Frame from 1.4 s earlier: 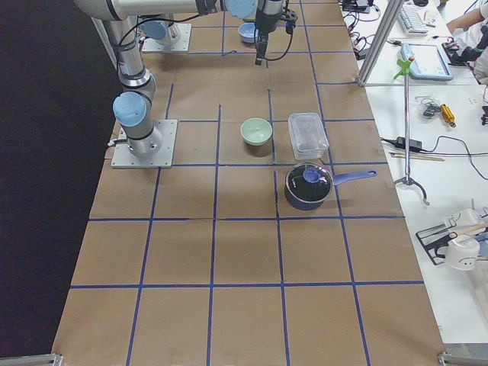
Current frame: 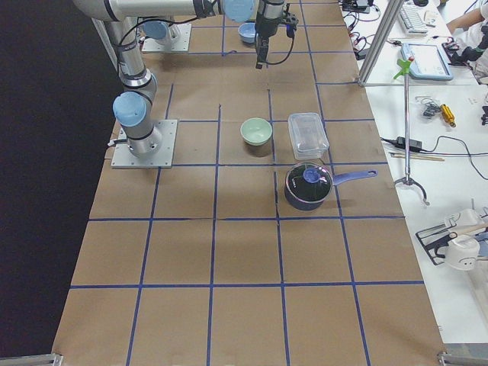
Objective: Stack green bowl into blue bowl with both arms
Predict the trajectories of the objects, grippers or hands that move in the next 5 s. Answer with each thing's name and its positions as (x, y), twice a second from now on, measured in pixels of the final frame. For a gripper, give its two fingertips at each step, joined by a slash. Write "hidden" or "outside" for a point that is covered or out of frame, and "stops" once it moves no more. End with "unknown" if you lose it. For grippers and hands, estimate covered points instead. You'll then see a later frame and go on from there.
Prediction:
green bowl: (256, 131) (256, 131) (256, 131) (256, 131) (256, 131) (258, 128) (260, 125) (264, 116) (271, 97) (274, 82) (277, 67)
blue bowl: (250, 33) (250, 33) (250, 33) (252, 33) (254, 33) hidden hidden hidden (267, 78) stops
right gripper: (258, 69)/(260, 66) (257, 101)/(259, 97) (256, 134)/(259, 129) (255, 143)/(257, 137) (253, 150)/(255, 144) (256, 147)/(258, 141) (261, 140)/(262, 137) (267, 129)/(268, 127) (274, 112)/(275, 109) (276, 96)/(277, 94) (278, 80)/(279, 78)
left gripper: outside outside (253, 38)/(254, 34) (254, 39)/(255, 36) (255, 39)/(255, 37) (259, 50)/(260, 48) (264, 64)/(265, 61) (266, 76)/(267, 73) (264, 82)/(265, 79) outside outside

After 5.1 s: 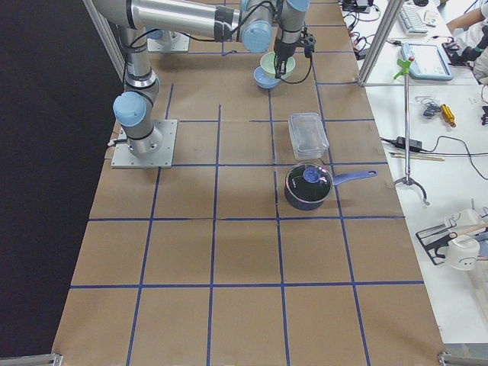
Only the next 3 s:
green bowl: (278, 65) (276, 66) (274, 68) (272, 69) (270, 71) stops
right gripper: (278, 78)/(279, 75) (276, 78)/(277, 75) (274, 77)/(275, 75) (272, 77)/(273, 75) (270, 80)/(271, 77) (271, 73)/(272, 71) (273, 65)/(274, 62)

